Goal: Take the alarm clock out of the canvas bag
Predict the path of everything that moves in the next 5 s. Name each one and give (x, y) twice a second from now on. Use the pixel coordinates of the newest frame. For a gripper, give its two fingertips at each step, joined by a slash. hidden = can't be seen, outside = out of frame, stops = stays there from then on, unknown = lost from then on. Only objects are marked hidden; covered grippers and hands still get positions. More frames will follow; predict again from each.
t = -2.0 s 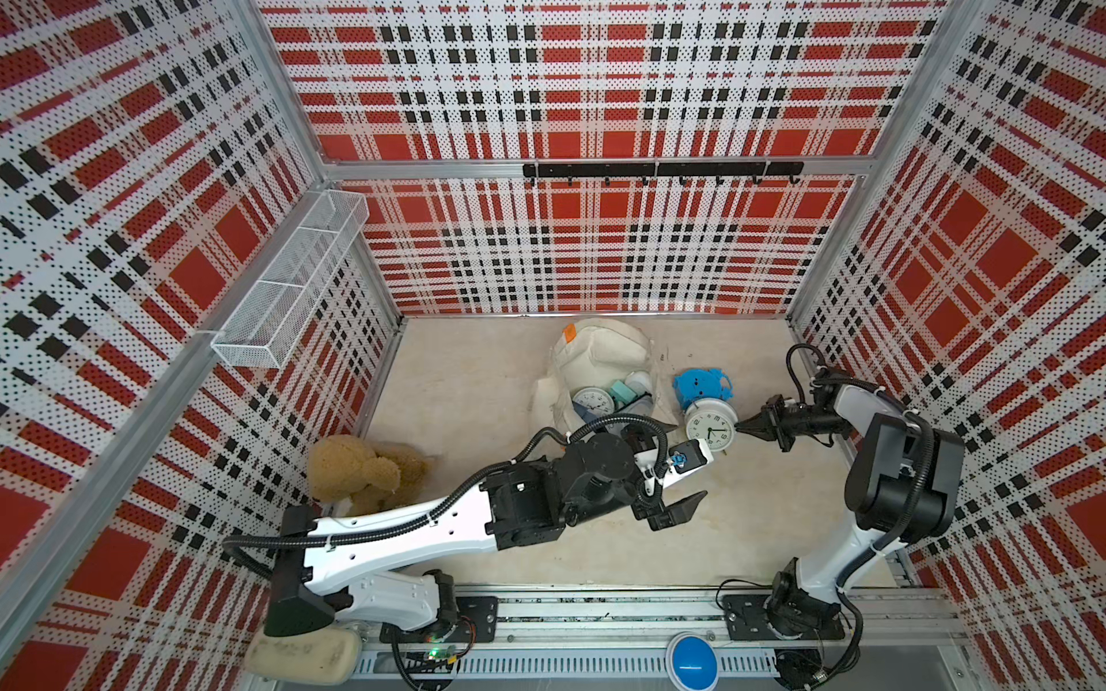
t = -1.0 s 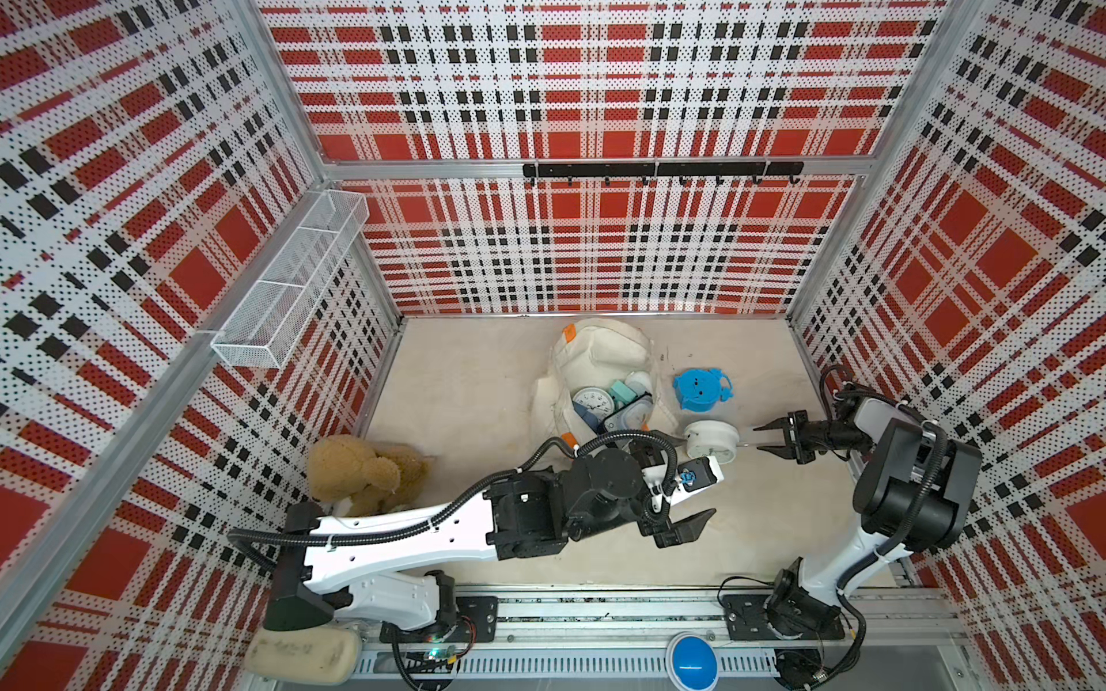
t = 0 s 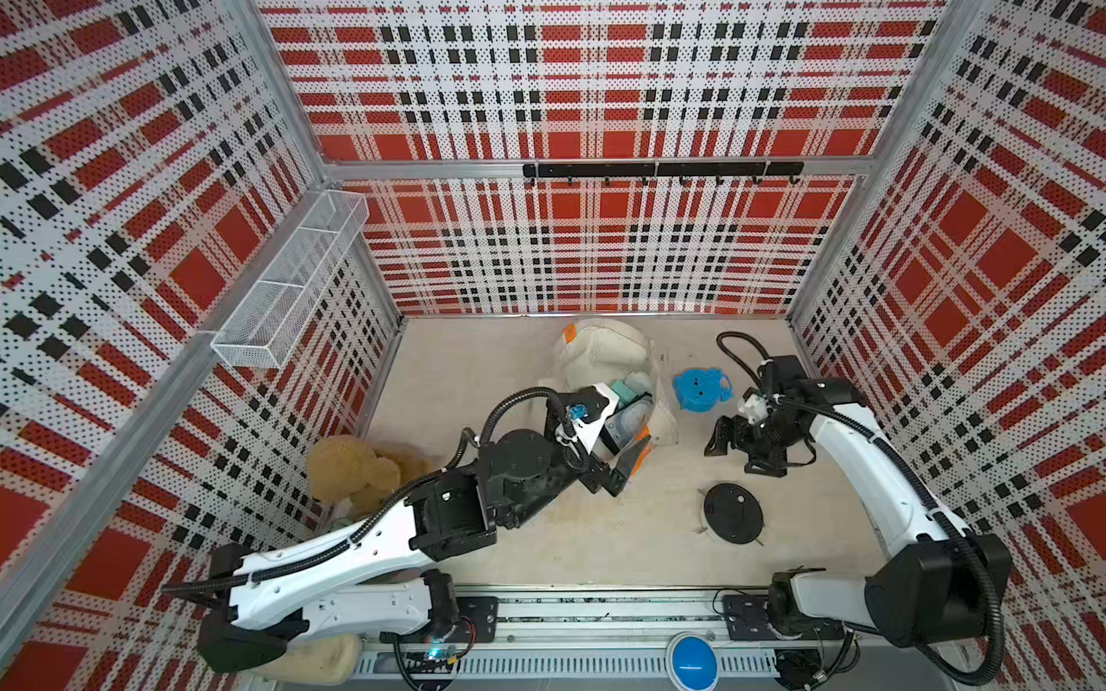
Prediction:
round white alarm clock with black back: (733, 513) (743, 522) (746, 523) (742, 503) (734, 466) (726, 429) stops
robot's left gripper: (601, 394)/(649, 438) (581, 396)/(631, 436) (587, 398)/(636, 438) (589, 396)/(637, 435) (583, 392)/(632, 430) (586, 381)/(639, 411) (578, 424)/(625, 424) (582, 429)/(620, 418) (609, 429)/(651, 422) (613, 435)/(653, 426) (614, 437)/(651, 425)
robot's right gripper: (707, 453)/(744, 469) (714, 519)/(762, 541) (714, 522)/(761, 545) (710, 510)/(758, 529) (691, 439)/(733, 455) (702, 402)/(739, 419) (674, 362)/(711, 371) (660, 420)/(671, 421) (668, 439)/(669, 439) (666, 443)/(667, 443) (663, 443)/(681, 448)

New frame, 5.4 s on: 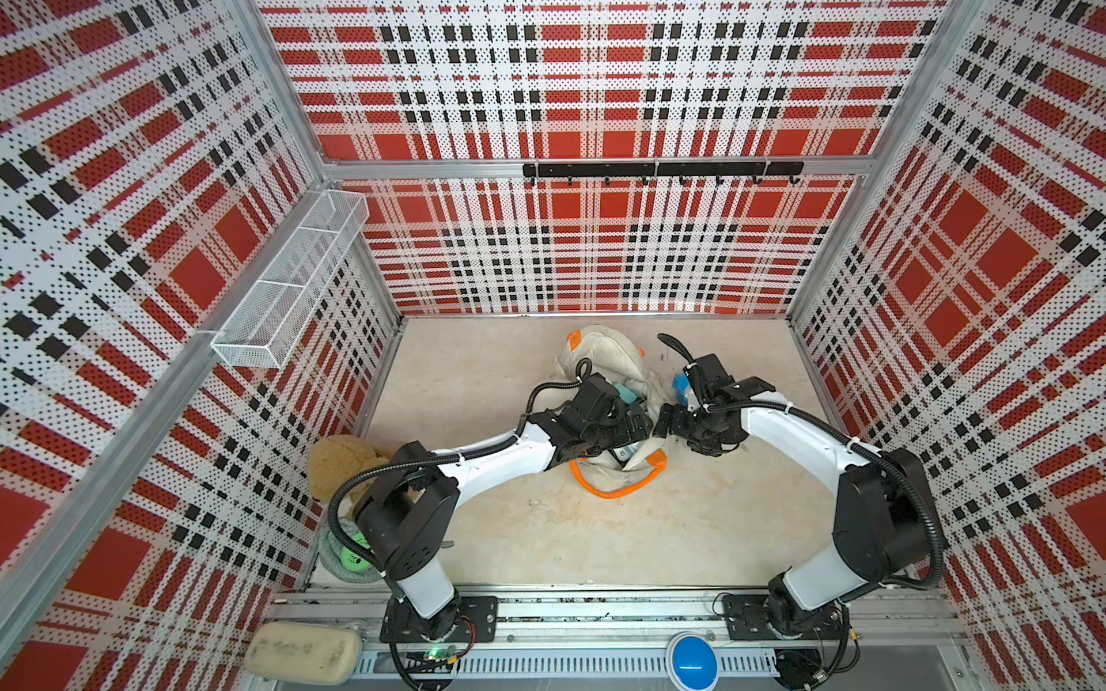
canvas bag with orange handles: (613, 403) (604, 401) (593, 399) (589, 392) (587, 391) (577, 392) (576, 393) (575, 393) (575, 396) (581, 404) (586, 406)
light blue square alarm clock: (629, 434) (621, 425) (611, 420) (608, 416) (608, 415) hidden hidden hidden (607, 428) (627, 434) (641, 430)
black rectangular alarm clock with white face: (619, 441) (614, 432) (605, 425) (601, 420) (600, 419) (594, 418) (593, 419) (592, 421) (591, 422) hidden hidden
robot's left gripper: (614, 436)/(651, 424) (608, 434)/(642, 419) (595, 419)/(630, 404) (593, 418)/(628, 403) (593, 415)/(628, 399) (588, 410)/(624, 396) (581, 411)/(618, 397) (584, 419)/(620, 406) (591, 425)/(627, 412) (619, 426)/(656, 417) (636, 414)/(672, 405)
robot's right gripper: (656, 433)/(692, 447) (648, 420)/(660, 426) (640, 415)/(661, 423) (657, 373)/(688, 393) (638, 390)/(660, 419) (626, 389)/(636, 406) (619, 392)/(625, 404) (619, 392)/(625, 404) (619, 393)/(625, 405) (623, 392)/(631, 407) (624, 393)/(633, 409)

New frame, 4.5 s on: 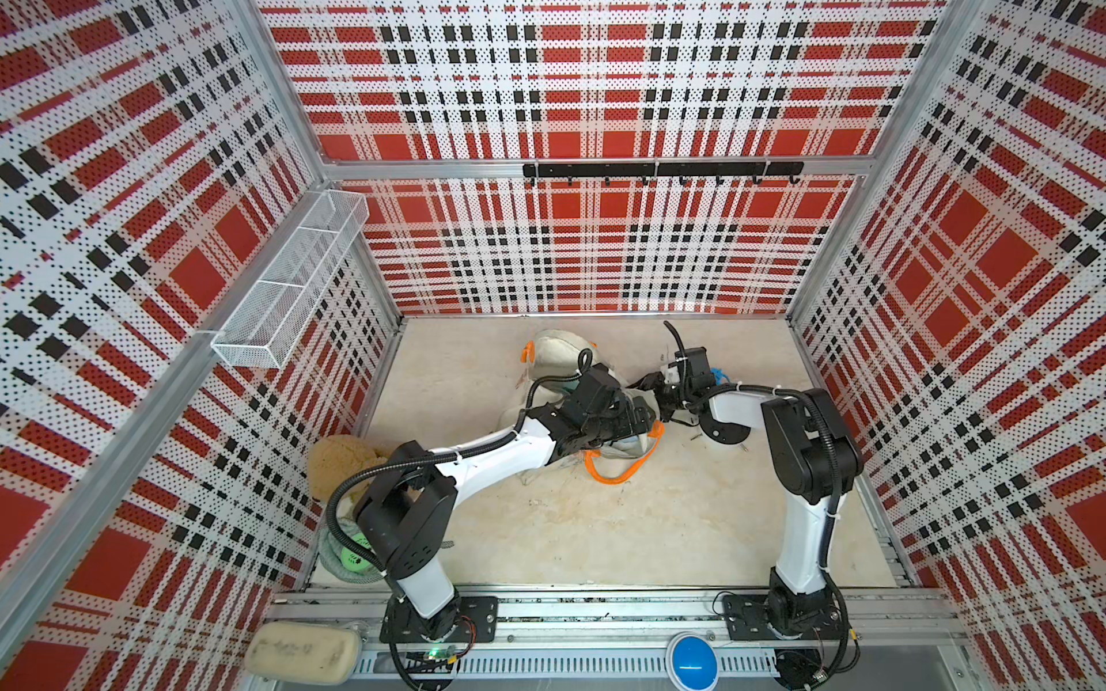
light blue square alarm clock: (627, 434) (641, 430) (641, 428) (634, 433) (627, 437) (620, 441) (613, 444) (608, 445) (601, 444) (587, 405) (620, 340)
robot's left gripper: (619, 426)/(656, 417) (636, 414)/(672, 405) (645, 411)/(678, 401) (602, 420)/(640, 409) (606, 430)/(644, 419) (611, 435)/(639, 427) (595, 443)/(621, 436) (600, 439)/(620, 434) (594, 437)/(612, 433) (570, 407)/(588, 402) (601, 334)/(612, 326)
robot's right gripper: (623, 392)/(631, 407) (624, 393)/(633, 409) (623, 394)/(632, 410) (617, 400)/(626, 416) (617, 401)/(626, 416) (617, 400)/(626, 415) (616, 400)/(625, 415) (615, 400)/(626, 417) (616, 396)/(630, 415) (634, 336)/(650, 351) (657, 360)/(662, 365)

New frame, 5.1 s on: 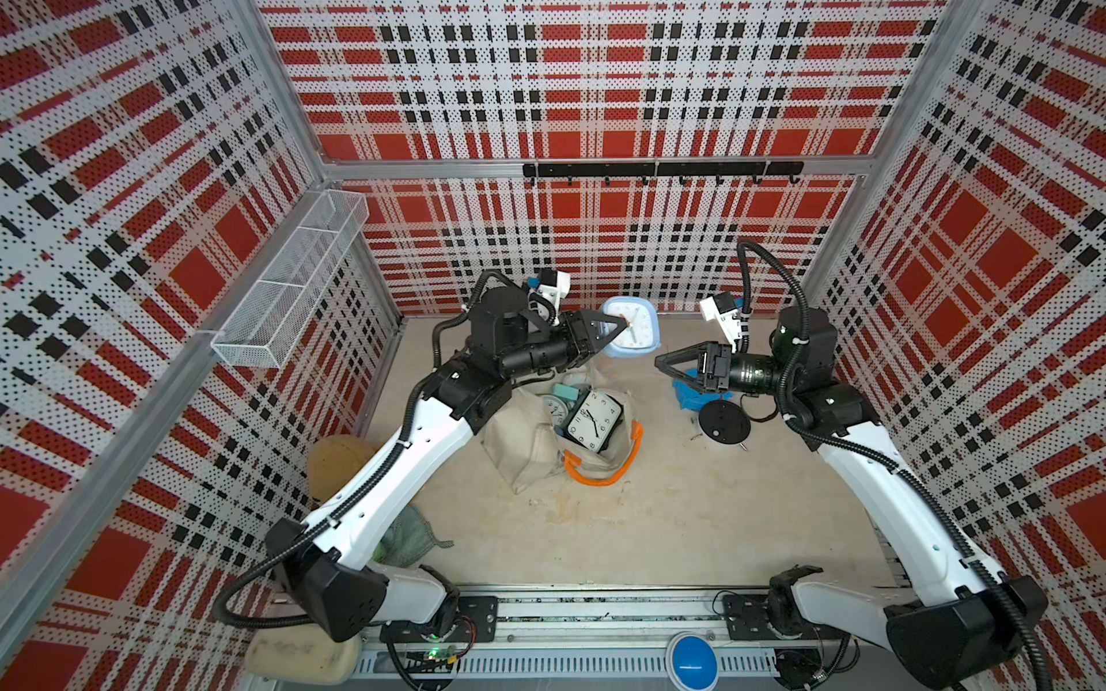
light blue square alarm clock: (629, 326) (662, 330) (657, 332) (652, 332) (651, 336) (635, 341) (638, 356) (634, 354) (634, 352) (639, 356) (643, 359)
robot's left gripper: (615, 333)/(625, 324) (648, 336)/(656, 326) (641, 333)/(658, 309) (577, 324)/(607, 304) (575, 340)/(608, 323) (575, 355)/(607, 337) (571, 356)/(601, 337) (565, 353)/(594, 333) (557, 348)/(585, 327) (549, 352)/(577, 330) (541, 352)/(568, 329)
robot's right gripper: (657, 362)/(660, 367) (656, 341)/(653, 346) (655, 339)/(653, 343) (651, 330)/(654, 337) (644, 334)/(649, 346) (632, 333)/(639, 343) (633, 341)/(645, 357) (633, 338)/(647, 356) (635, 337)/(649, 356) (639, 342)/(650, 357) (639, 348)/(654, 366)

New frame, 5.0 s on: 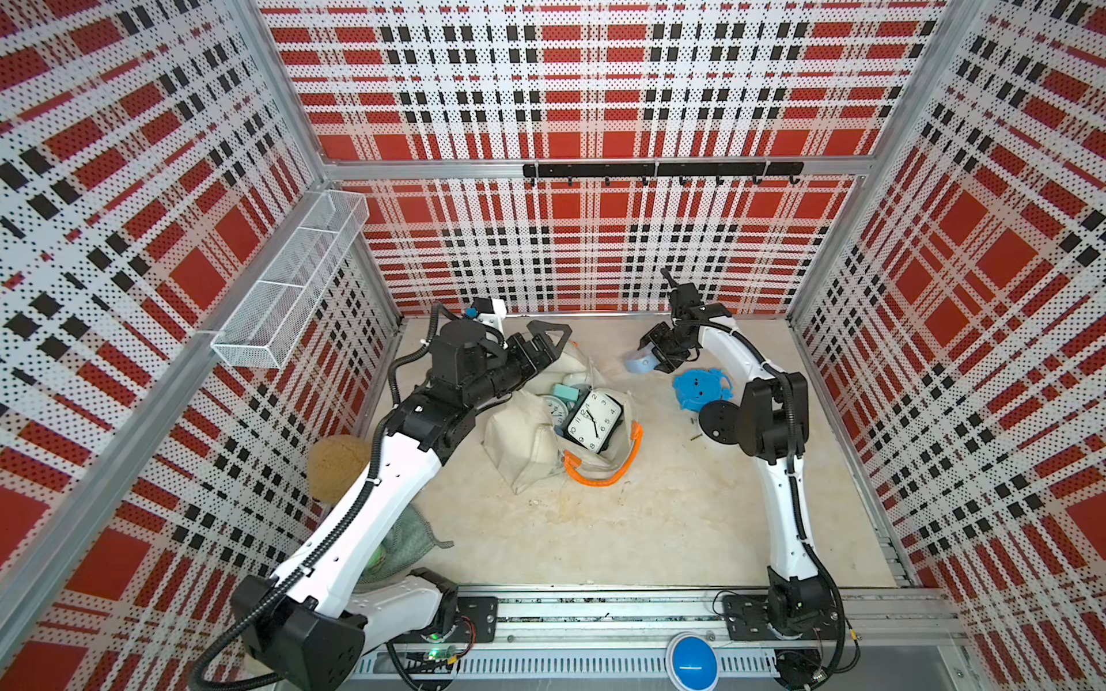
robot's left gripper: (541, 352)/(568, 329) (530, 368)/(560, 344) (561, 384)/(598, 367) (572, 415)/(605, 401) (556, 411)/(593, 397) (565, 416)/(604, 409) (566, 413)/(605, 409) (568, 412)/(606, 409) (577, 417)/(607, 415) (590, 423)/(614, 422) (592, 428)/(609, 428)
robot's right gripper: (639, 348)/(654, 366) (635, 355)/(652, 375) (641, 323)/(661, 341) (618, 405)/(644, 409) (629, 422)/(634, 423) (631, 428)/(632, 429) stops

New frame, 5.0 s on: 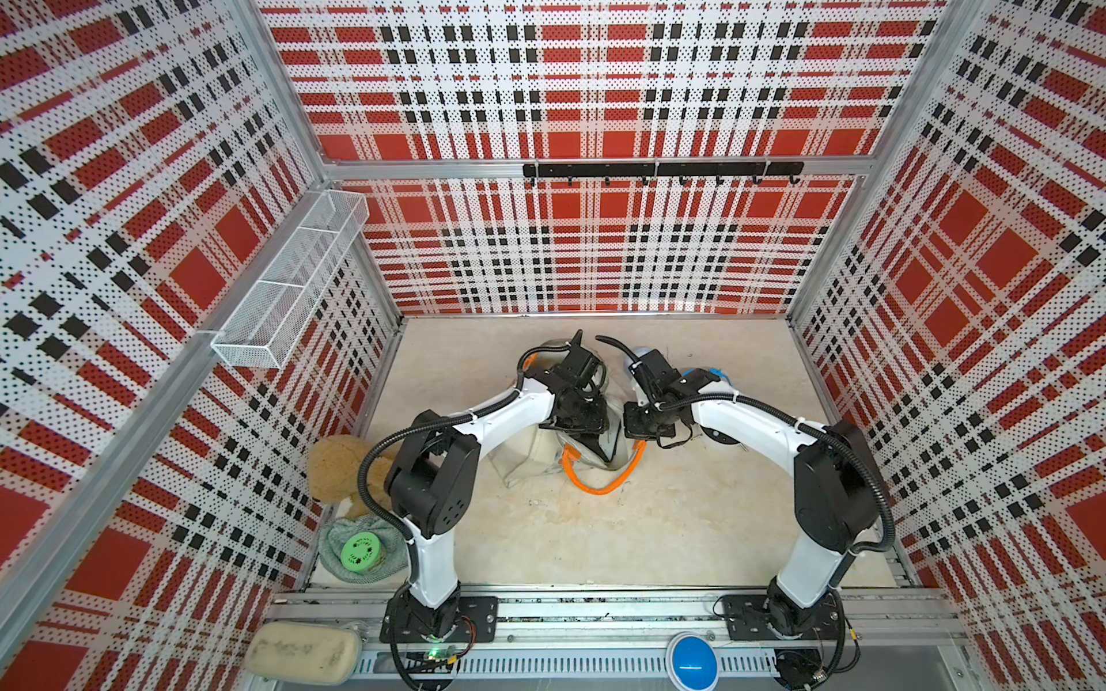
black rectangular alarm clock with white face: (594, 435) (585, 420) (568, 396) (631, 354) (694, 423) (675, 415) (666, 405) (661, 405) stops
robot's left gripper: (592, 428)/(609, 428) (584, 424)/(602, 424) (552, 401)/(572, 400) (603, 356)/(624, 358) (688, 419)/(710, 421) (654, 415)/(670, 409) (654, 403)/(673, 395) (640, 397)/(678, 386) (632, 396)/(671, 387) (586, 333)/(637, 330) (502, 389)/(544, 376)
robot's right gripper: (630, 433)/(632, 433) (619, 425)/(635, 426) (600, 377)/(615, 376) (679, 333)/(690, 339) (763, 330)/(776, 341) (769, 342)/(784, 352) (772, 346)/(788, 355) (771, 348)/(788, 358) (764, 351)/(781, 360) (727, 355)/(743, 360) (585, 370)/(599, 363)

